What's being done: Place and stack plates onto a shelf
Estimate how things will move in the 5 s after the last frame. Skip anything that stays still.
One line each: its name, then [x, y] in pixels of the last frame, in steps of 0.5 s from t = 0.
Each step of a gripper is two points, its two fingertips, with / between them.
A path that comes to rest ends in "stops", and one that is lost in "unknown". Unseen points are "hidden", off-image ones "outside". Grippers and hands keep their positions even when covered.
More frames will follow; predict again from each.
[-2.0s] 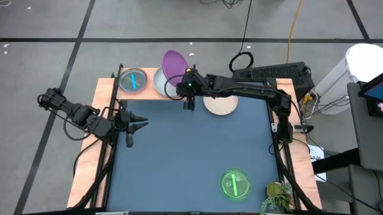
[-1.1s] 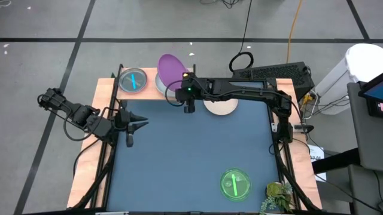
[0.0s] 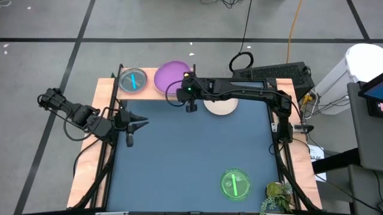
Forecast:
robot's left gripper: [148, 119]/[149, 122] [148, 119]/[149, 122] [151, 121]/[152, 125] [151, 122]/[152, 125] [151, 122]/[152, 125] [154, 124]/[155, 127] [157, 126]/[158, 130] [160, 130]/[161, 133] stops
robot's right gripper: [181, 92]/[181, 90] [179, 95]/[179, 92] [185, 110]/[185, 107] [198, 123]/[198, 120] [211, 150]/[211, 147] [223, 174]/[223, 171] [235, 190]/[234, 186] [243, 197]/[242, 194] [248, 202]/[245, 194] [249, 201]/[247, 196] [247, 195]/[246, 194]

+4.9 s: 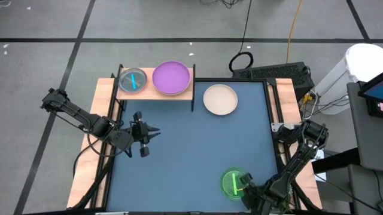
transparent green plate: [235, 184] [237, 182] [229, 176] [219, 169] [210, 162] [204, 161] [200, 161] [199, 158] stops
robot's left gripper: [160, 130]/[161, 133] [160, 130]/[161, 133] [160, 130]/[161, 133] [161, 134]/[161, 138] [170, 146]/[169, 150] [178, 153]/[175, 163] [181, 163]/[177, 169] [182, 160]/[179, 165] [186, 156]/[183, 161] [185, 161]/[183, 163] [184, 162]/[184, 162]
robot's right gripper: [247, 196]/[246, 194] [246, 193]/[246, 193] [245, 195]/[245, 195] [236, 186]/[236, 186] [223, 174]/[223, 174] [214, 172]/[214, 172] [211, 170]/[211, 170] stops

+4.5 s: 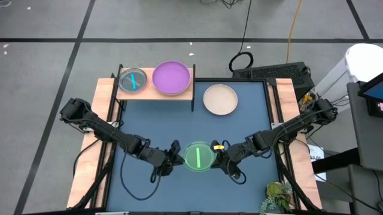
transparent green plate: [199, 156] [199, 156] [199, 156] [198, 154] [194, 142] [187, 127] [178, 108] [168, 87] [153, 70] [139, 72] [136, 74]
robot's left gripper: [185, 161]/[183, 163] [184, 162]/[184, 162] [184, 164]/[184, 164] [184, 164]/[184, 164] [184, 157]/[184, 157] [174, 138]/[174, 138] [169, 125]/[169, 125] [162, 102]/[162, 102] [152, 86]/[152, 86] [141, 83]/[141, 83] [138, 83]/[138, 83]
robot's right gripper: [210, 167]/[210, 167] [210, 167]/[210, 167] [208, 169]/[205, 163] [206, 164]/[203, 153] [219, 158]/[215, 145] [222, 152]/[220, 139] [222, 146]/[221, 134] stops

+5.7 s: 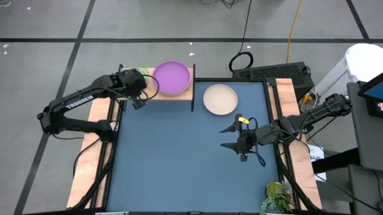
robot's left gripper: [139, 89]/[139, 89] [137, 88]/[138, 88] [137, 88]/[137, 88] [135, 88]/[136, 89] [136, 88]/[137, 90] [145, 89]/[147, 91] [161, 99]/[163, 101] [172, 123]/[173, 126] [170, 134]/[170, 137] stops
robot's right gripper: [221, 144]/[219, 132] [221, 144]/[219, 132] [221, 144]/[219, 132] [221, 144]/[219, 132] [221, 144]/[219, 132] [221, 138]/[220, 127] [219, 128]/[220, 120] [219, 120]/[220, 113] [216, 118]/[217, 112] [217, 116]/[217, 112] [217, 114]/[217, 113]

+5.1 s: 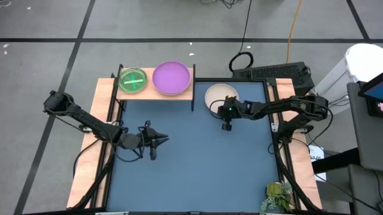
beige plate: [222, 99] [222, 99] [222, 97] [224, 87] [220, 77] [215, 67] [197, 62] [182, 63] [175, 64] [172, 66] [173, 70]
robot's left gripper: [168, 137]/[169, 139] [168, 137]/[169, 140] [168, 137]/[169, 140] [168, 137]/[169, 140] [170, 138]/[170, 141] [171, 128]/[171, 131] [165, 126]/[166, 129] stops
robot's right gripper: [217, 114]/[217, 113] [218, 114]/[218, 113] [218, 112]/[218, 112] [219, 104]/[219, 104] [215, 95]/[215, 95] [211, 87]/[211, 87] [196, 83]/[196, 83] [182, 81]/[182, 81] [173, 82]/[173, 82] [173, 83]/[173, 83] [173, 87]/[173, 87]

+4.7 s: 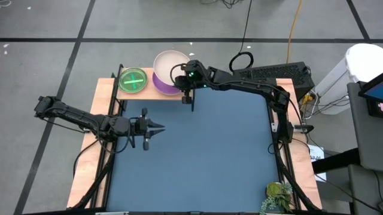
beige plate: [172, 68] [173, 71] [172, 73] [172, 75] stops
robot's left gripper: [164, 127]/[164, 130] [164, 127]/[164, 130] [164, 127]/[164, 130] [164, 127]/[164, 130] [164, 127]/[164, 130] [165, 128]/[165, 131] [164, 128]/[164, 128] [163, 128]/[163, 128] [158, 128]/[158, 128] [155, 128]/[155, 128] [155, 128]/[155, 128]
robot's right gripper: [173, 85]/[173, 85] [173, 87]/[173, 87] [173, 90]/[173, 87] [176, 85]/[176, 81] [180, 98]/[180, 96] [201, 103]/[201, 103] [219, 110]/[219, 110] [224, 114]/[224, 114] [228, 119]/[228, 119] [230, 119]/[230, 119] [231, 121]/[231, 121]

